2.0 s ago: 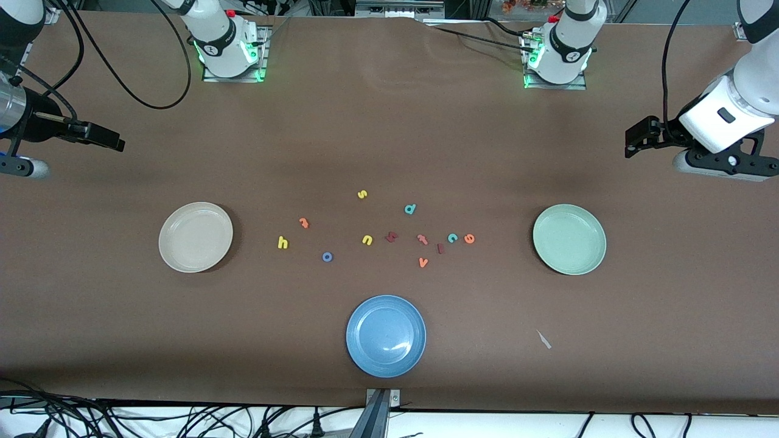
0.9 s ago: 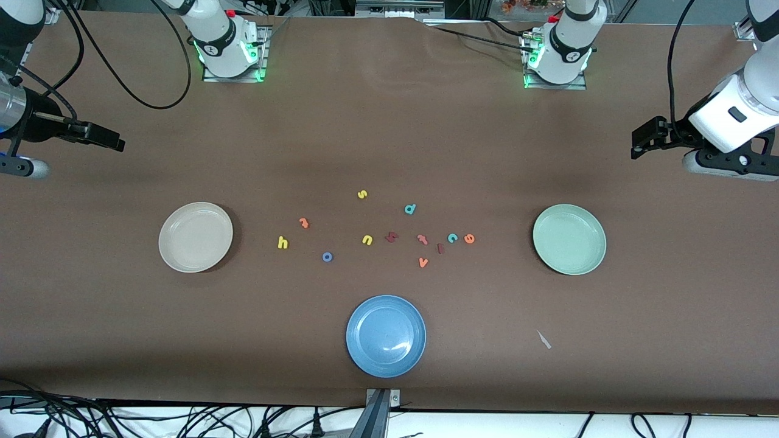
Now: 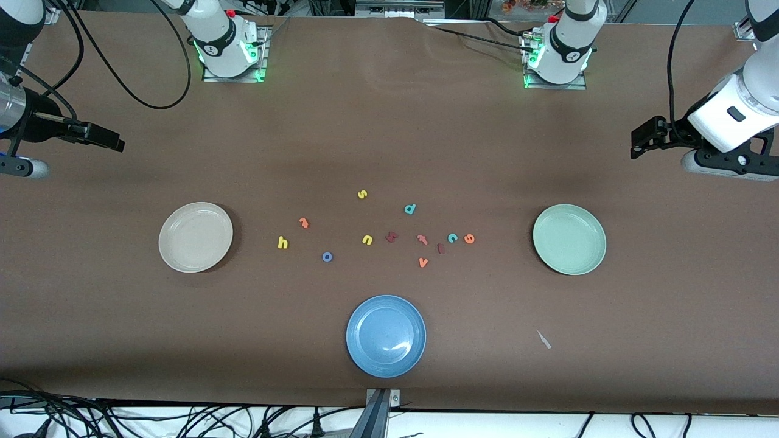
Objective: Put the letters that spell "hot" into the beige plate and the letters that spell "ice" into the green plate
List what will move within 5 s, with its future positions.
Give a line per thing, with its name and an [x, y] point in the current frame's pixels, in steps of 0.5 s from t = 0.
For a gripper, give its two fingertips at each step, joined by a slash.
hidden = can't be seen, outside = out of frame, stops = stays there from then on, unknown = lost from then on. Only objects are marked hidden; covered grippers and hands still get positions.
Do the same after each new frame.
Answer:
robot's left gripper: [633, 154]/[681, 160] [633, 154]/[681, 160] [633, 154]/[682, 160] [633, 154]/[682, 160] [633, 154]/[682, 160] [633, 154]/[682, 160] [633, 154]/[682, 160] [634, 154]/[682, 161] [634, 154]/[682, 161] [624, 150]/[671, 157] [574, 144]/[614, 159]
robot's right gripper: [78, 139]/[121, 147] [78, 139]/[121, 147] [78, 139]/[121, 147] [78, 139]/[121, 147] [78, 139]/[121, 147] [78, 139]/[121, 148] [78, 140]/[121, 148] [77, 142]/[120, 150] [77, 142]/[120, 150] [93, 153]/[135, 160] [188, 201]/[225, 206]

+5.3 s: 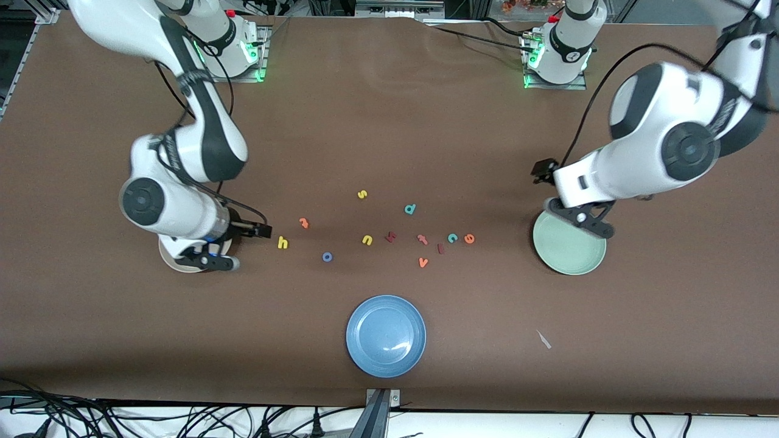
yellow letter h: [282, 242] [282, 242] hidden hidden hidden hidden hidden hidden hidden hidden [208, 238]
robot's left gripper: [538, 179]/[573, 197] [475, 210]/[504, 230] [467, 221]/[491, 239] [462, 225]/[481, 241] [463, 231]/[478, 245] [468, 239]/[474, 244] [495, 234]/[502, 239] [554, 237]/[561, 243] [565, 230]/[571, 235] [558, 226]/[579, 244] [527, 221]/[555, 243]
robot's right gripper: [232, 230]/[265, 234] [254, 242]/[284, 250] [264, 240]/[294, 249] [268, 243]/[296, 251] [270, 243]/[293, 250] [273, 245]/[290, 249] [278, 246]/[286, 248] [234, 240]/[243, 241] [198, 240]/[209, 240] [222, 233]/[252, 235] [267, 222]/[298, 218]

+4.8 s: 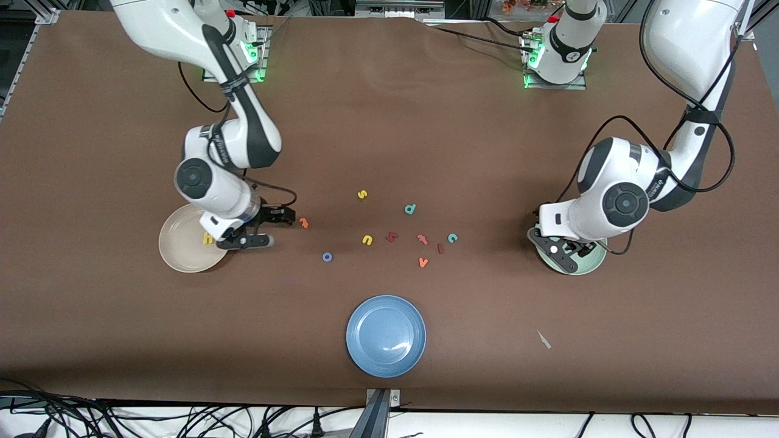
orange letter t: [304, 223] hidden hidden hidden hidden hidden hidden hidden hidden hidden [222, 226]
robot's left gripper: [540, 221]/[567, 245] [490, 219]/[522, 235] [448, 223]/[479, 234] [445, 230]/[472, 243] [440, 227]/[462, 239] [443, 230]/[458, 239] [447, 233]/[453, 237] [455, 240]/[461, 244] [515, 242]/[522, 246] [565, 239]/[573, 243] [545, 232]/[568, 245]
robot's right gripper: [257, 224]/[288, 222] [274, 226]/[305, 220] [285, 228]/[314, 221] [293, 227]/[310, 223] [295, 227]/[306, 225] [298, 226]/[304, 225] [249, 237]/[255, 235] [200, 236]/[209, 234] [207, 236]/[239, 231] [269, 235]/[302, 237] [299, 243]/[329, 250]

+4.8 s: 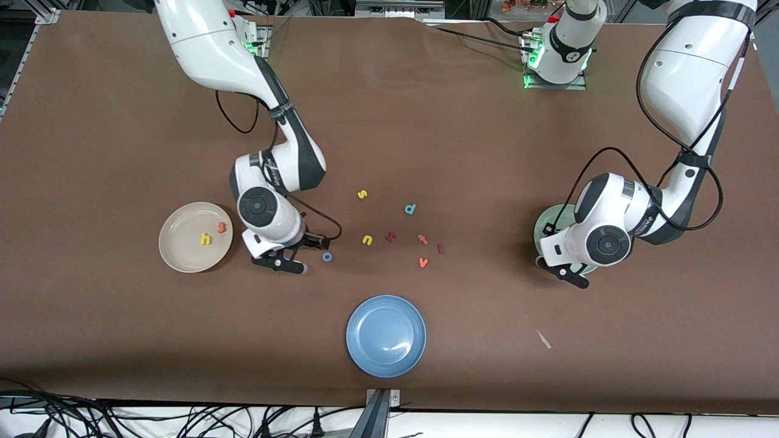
blue letter o: [327, 257] [327, 257] hidden hidden hidden hidden hidden hidden hidden hidden [191, 241]
robot's left gripper: [555, 235]/[569, 242] [521, 229]/[552, 245] [468, 227]/[502, 231] [433, 243]/[466, 242] [425, 244]/[457, 244] [428, 245]/[455, 244] [433, 245]/[449, 244] [434, 246]/[443, 246] [451, 251]/[453, 251] [505, 245]/[507, 245] [550, 242]/[552, 243]
robot's right gripper: [288, 239]/[319, 246] [308, 248]/[338, 255] [315, 253]/[338, 258] [322, 252]/[338, 255] [322, 252]/[335, 256] [322, 253]/[334, 256] [324, 254]/[332, 256] [311, 255]/[320, 257] [244, 254]/[254, 254] [183, 239]/[192, 237] [179, 241]/[206, 240]

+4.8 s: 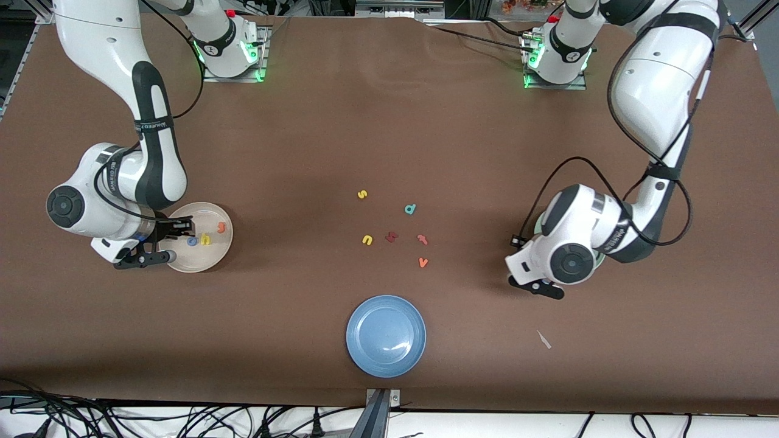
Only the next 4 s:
robot's left gripper: [531, 242]/[533, 243] [556, 241]/[559, 243] [546, 237]/[573, 246] [564, 213]/[604, 224] [616, 187]/[668, 194] [624, 177]/[673, 180] [618, 148]/[666, 149] stops
robot's right gripper: [177, 236]/[193, 234] [177, 240]/[210, 242] [167, 234]/[202, 238] [108, 198]/[151, 198] [88, 139]/[135, 138] stops

